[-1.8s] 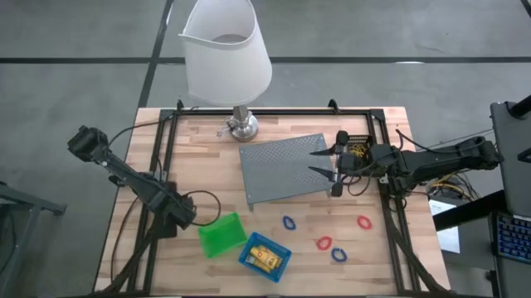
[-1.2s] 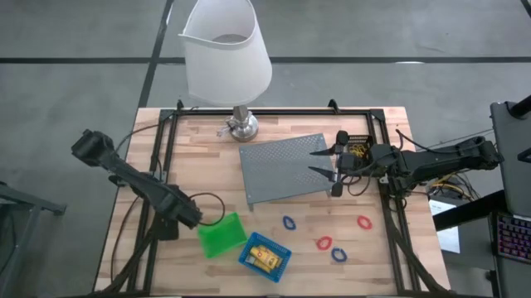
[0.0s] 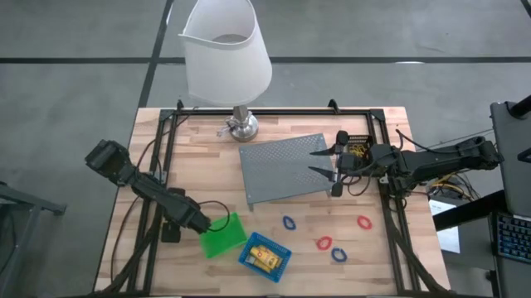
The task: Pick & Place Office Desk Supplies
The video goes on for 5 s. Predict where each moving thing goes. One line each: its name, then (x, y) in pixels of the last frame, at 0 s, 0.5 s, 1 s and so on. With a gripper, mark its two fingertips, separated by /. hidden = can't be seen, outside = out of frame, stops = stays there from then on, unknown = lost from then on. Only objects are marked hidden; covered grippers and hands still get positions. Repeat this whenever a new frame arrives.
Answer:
robot's left gripper: (171, 212)/(169, 223) (165, 213)/(164, 224) (170, 215)/(169, 226) (188, 213)/(188, 224) (187, 212)/(189, 223) (187, 209)/(196, 214) (179, 214)/(191, 215) (185, 213)/(196, 214) stops

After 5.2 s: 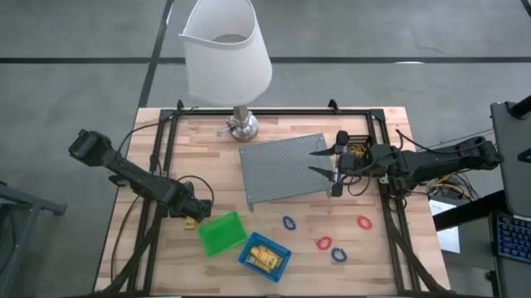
small yellow box: (190, 219) (184, 217) (198, 219) (216, 221) (232, 231) (246, 247) (255, 257) stops
robot's left gripper: (186, 214)/(194, 214) (180, 214)/(189, 215) (191, 208)/(199, 212) (225, 210)/(227, 220) (237, 226)/(235, 237) (254, 244)/(251, 255) (255, 246)/(252, 257) (254, 245)/(249, 255) (256, 246)/(252, 257) (259, 246)/(253, 261) (263, 246)/(256, 261)

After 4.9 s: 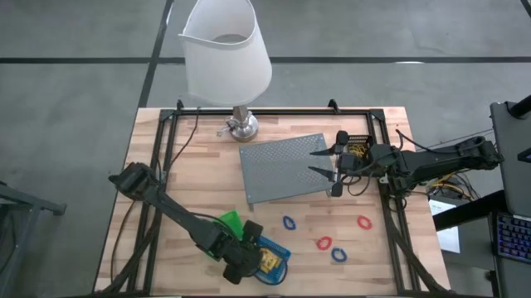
robot's left gripper: (261, 247)/(254, 261) (266, 236)/(262, 251) (252, 216)/(253, 232) (232, 221)/(238, 234) (225, 228)/(232, 239) (227, 228)/(234, 239) (232, 230)/(239, 241) (240, 234)/(245, 246) (245, 228)/(249, 241) (250, 207)/(253, 222) (251, 190)/(255, 204)

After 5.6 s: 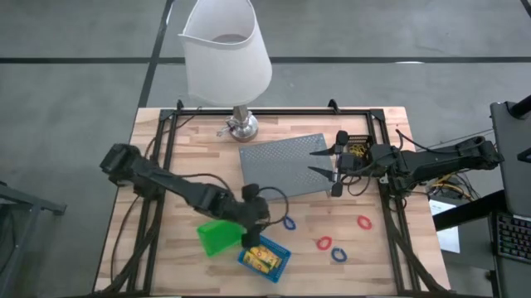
robot's left gripper: (269, 212)/(269, 225) (288, 220)/(285, 232) (293, 221)/(288, 230) (296, 220)/(288, 225) (299, 224)/(291, 230) (293, 222)/(284, 222) (291, 221)/(282, 222) (299, 223)/(291, 225) (299, 220)/(290, 222) (292, 215)/(283, 217) (282, 215)/(273, 218)

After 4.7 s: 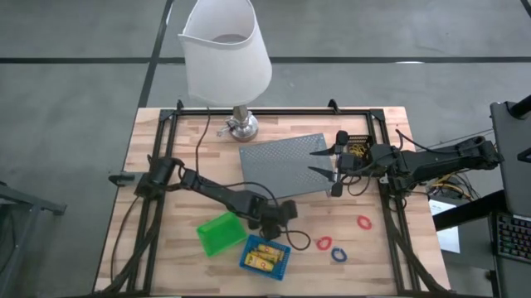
robot's left gripper: (287, 215)/(278, 218) (282, 215)/(273, 219) (277, 214)/(269, 219) (277, 213)/(271, 217) (277, 214)/(272, 217) (276, 217)/(276, 217) (277, 219)/(277, 219) (278, 219)/(278, 219) (282, 223)/(282, 223) (271, 219)/(271, 219) (238, 219)/(238, 219)

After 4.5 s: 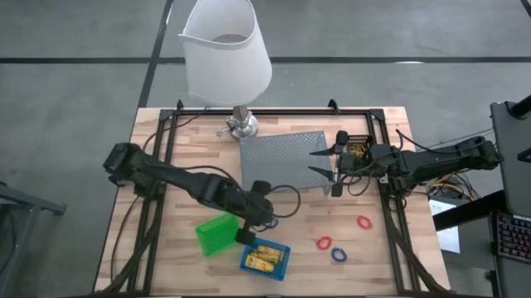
blue coil ring: (270, 222) hidden hidden hidden hidden hidden (220, 234) stops
robot's left gripper: (271, 219)/(271, 219) (238, 219)/(238, 219) (225, 224)/(225, 224) (220, 229)/(220, 229) (219, 229)/(222, 233) (215, 223)/(219, 227) (235, 190)/(236, 197) (232, 172)/(233, 179) (235, 166)/(235, 173) (224, 154)/(224, 161) (201, 152)/(202, 158)

